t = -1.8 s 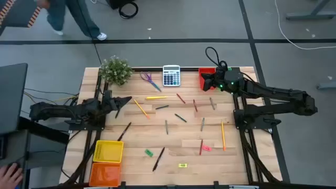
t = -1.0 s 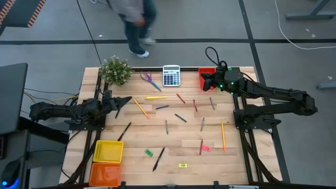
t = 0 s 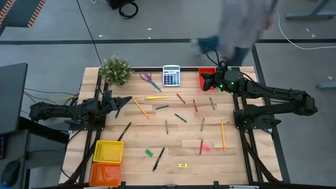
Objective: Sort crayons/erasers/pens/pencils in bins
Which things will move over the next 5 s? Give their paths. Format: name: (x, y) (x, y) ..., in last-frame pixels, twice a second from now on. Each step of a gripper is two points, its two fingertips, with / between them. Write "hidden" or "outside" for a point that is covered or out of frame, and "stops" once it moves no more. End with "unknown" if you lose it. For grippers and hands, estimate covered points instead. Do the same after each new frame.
robot's left gripper: (132, 97)/(132, 97) (132, 96)/(131, 96) (121, 82)/(121, 82) (108, 62)/(108, 63) (127, 80)/(132, 87) (139, 100)/(138, 107) (146, 108)/(144, 110) (148, 114)/(145, 116) (149, 114)/(144, 117) (149, 115)/(146, 118) (151, 114)/(149, 116)
robot's right gripper: (201, 74)/(201, 74) (201, 74)/(201, 74) (201, 71)/(201, 71) (197, 69)/(197, 69) (185, 87)/(185, 87) (189, 94)/(189, 94) stops

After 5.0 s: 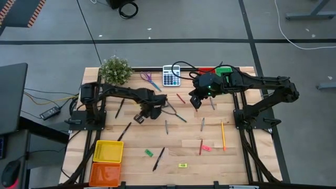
robot's left gripper: (151, 114)/(149, 116) (160, 105)/(160, 106) (158, 107)/(158, 108) (147, 124)/(147, 125) (134, 141)/(134, 143) (131, 152)/(130, 153) (128, 155)/(128, 156) (126, 154)/(125, 155) (123, 156)/(122, 158) (123, 155)/(121, 160) (121, 154)/(117, 161)
robot's right gripper: (189, 94)/(189, 94) (189, 94)/(190, 94) (194, 96)/(194, 96) (200, 102)/(200, 102) (199, 110)/(199, 110) (201, 119)/(201, 119) stops

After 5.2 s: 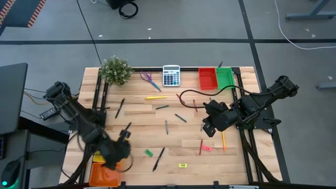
robot's left gripper: (133, 148)/(130, 155) (150, 146)/(147, 152) (150, 148)/(147, 155) (153, 150)/(150, 155) (150, 152)/(148, 155) (151, 150)/(148, 155) (151, 151)/(150, 152) (146, 153)/(146, 154) (126, 165)/(126, 166) (106, 170)/(106, 172) (109, 166)/(106, 174)
robot's right gripper: (204, 121)/(204, 121) (213, 123)/(213, 123) (207, 134)/(210, 128) (205, 138)/(210, 132) (205, 139)/(210, 133) (205, 139)/(210, 134) (205, 139)/(210, 133) (205, 138)/(209, 132) (201, 131)/(205, 124) (199, 125)/(203, 119) (196, 129)/(201, 123)

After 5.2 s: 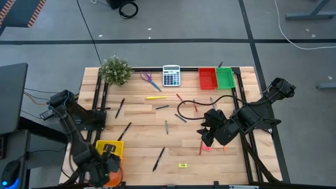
yellow eraser: (183, 165) (183, 165) (183, 165) (183, 165) hidden hidden hidden hidden hidden hidden (176, 165)
robot's left gripper: (113, 163)/(111, 172) (148, 152)/(147, 160) (180, 151)/(179, 158) (188, 161)/(187, 168) (183, 162)/(183, 168) (183, 160)/(183, 166) (183, 163)/(183, 169) (180, 163)/(181, 169) (179, 166)/(179, 167) (178, 170)/(178, 170) (169, 162)/(169, 162)
robot's right gripper: (197, 132)/(201, 125) (208, 143)/(212, 137) (225, 156)/(229, 150) (233, 157)/(237, 151) (233, 154)/(236, 147) (232, 150)/(235, 143) (232, 150)/(235, 142) (230, 149)/(234, 141) (231, 147)/(234, 139) stops

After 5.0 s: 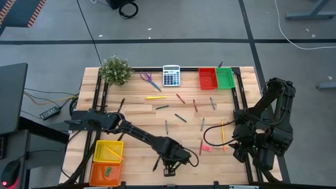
robot's left gripper: (169, 162)/(169, 162) (175, 166)/(175, 169) (173, 162)/(173, 170) (172, 162)/(172, 168) (173, 165)/(173, 166) (175, 162)/(175, 162) (171, 167)/(171, 169) (173, 163)/(173, 167) (176, 157)/(175, 166) (176, 158)/(175, 164) (175, 158)/(174, 160)
robot's right gripper: (229, 145)/(232, 137) (229, 146)/(232, 139) (229, 146)/(232, 139) (229, 146)/(232, 139) (229, 145)/(233, 137) (229, 144)/(232, 137) (223, 151)/(225, 143) stops

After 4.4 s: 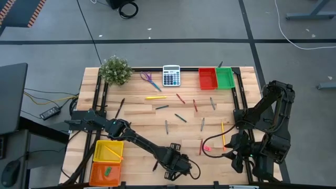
robot's left gripper: (176, 158)/(175, 165) (175, 159)/(175, 161) (172, 150)/(171, 153) (164, 147)/(164, 149) (155, 152)/(155, 153) (155, 152)/(155, 156) (160, 149)/(158, 159) (159, 148)/(158, 156) (159, 149)/(158, 155) (156, 151)/(156, 153) (143, 147)/(143, 149)
robot's right gripper: (223, 154)/(225, 146) (223, 153)/(225, 145) (223, 152)/(225, 144) (223, 150)/(225, 142) (222, 149)/(225, 141) (222, 149)/(224, 141) (222, 150)/(224, 142) (222, 150)/(224, 142) (222, 150)/(224, 142) (222, 148)/(225, 140) (223, 147)/(225, 138)

